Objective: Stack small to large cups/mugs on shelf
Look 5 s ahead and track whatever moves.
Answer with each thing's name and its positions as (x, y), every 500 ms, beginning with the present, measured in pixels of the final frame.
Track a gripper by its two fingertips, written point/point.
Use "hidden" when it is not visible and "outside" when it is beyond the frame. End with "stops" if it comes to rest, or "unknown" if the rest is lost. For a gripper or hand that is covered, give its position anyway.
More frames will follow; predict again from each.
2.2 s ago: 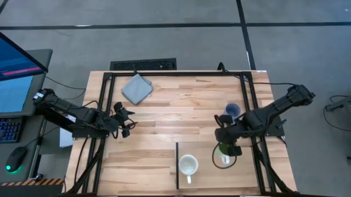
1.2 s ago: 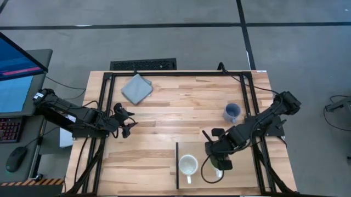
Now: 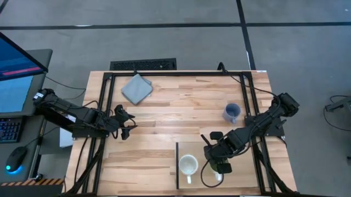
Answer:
robot's right gripper: (215, 157)/(215, 156) (215, 158)/(215, 155) (216, 159)/(215, 156) (216, 160)/(215, 155) (217, 162)/(216, 153) (219, 162)/(217, 152) (224, 148)/(222, 138) (232, 126)/(231, 116) (237, 107)/(238, 98) (239, 105)/(241, 97) (236, 104)/(238, 97)

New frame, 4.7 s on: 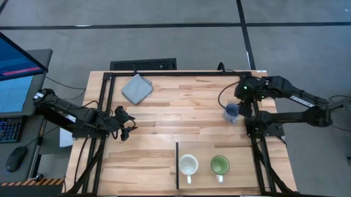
robot's right gripper: (238, 105)/(239, 97) (235, 102)/(238, 95) (232, 103)/(234, 96) (235, 108)/(235, 101) (231, 107)/(231, 100) (231, 109)/(231, 102) (231, 109)/(232, 102) (231, 109)/(233, 102) (232, 108)/(233, 103) stops

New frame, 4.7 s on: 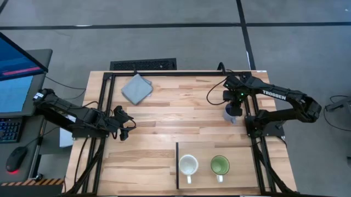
blue mug: (231, 113) (232, 113) (235, 116) (237, 122) (239, 127) (241, 135) (243, 147) (244, 156) (245, 162) (245, 165) (245, 166)
robot's right gripper: (231, 106)/(231, 104) (232, 106)/(232, 105) (236, 108)/(236, 108) (239, 113)/(239, 112) (242, 117)/(242, 116) (243, 125)/(243, 124) (245, 136)/(245, 135) (246, 147)/(246, 147) (247, 153)/(247, 152) (247, 156)/(248, 155) (248, 158)/(248, 157)

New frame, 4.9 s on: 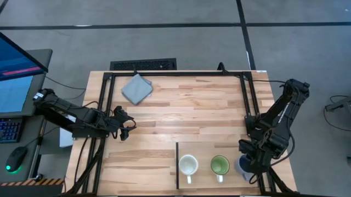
robot's right gripper: (247, 157)/(247, 157) (248, 158)/(248, 158) (248, 159)/(248, 157) (248, 160)/(248, 158) (248, 158)/(249, 156) (248, 158)/(249, 156) (248, 158)/(248, 156) (248, 161)/(249, 154) (249, 163)/(250, 154) (251, 158)/(252, 149) (242, 146)/(243, 136)

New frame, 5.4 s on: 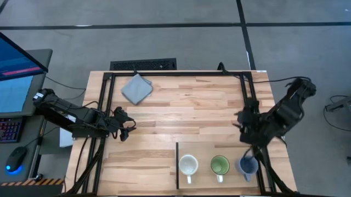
robot's left gripper: (134, 120)/(137, 128) (135, 119)/(137, 128) (135, 119)/(137, 128) (137, 119)/(139, 128) (138, 119)/(139, 128) (141, 119)/(141, 129) (142, 122)/(141, 132) (142, 122)/(141, 132) (136, 98)/(141, 107) (130, 84)/(137, 91) (122, 70)/(131, 76)
robot's right gripper: (233, 126)/(235, 116) (226, 105)/(228, 95) (227, 86)/(231, 76) (223, 80)/(228, 72) (234, 71)/(240, 65) (237, 75)/(245, 70) (235, 79)/(242, 75) stops

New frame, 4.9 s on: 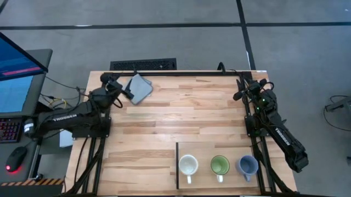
robot's left gripper: (124, 72)/(132, 78) (110, 70)/(119, 74) (113, 73)/(122, 79) (118, 76)/(126, 82) (112, 73)/(121, 78) (112, 76)/(120, 81) stops

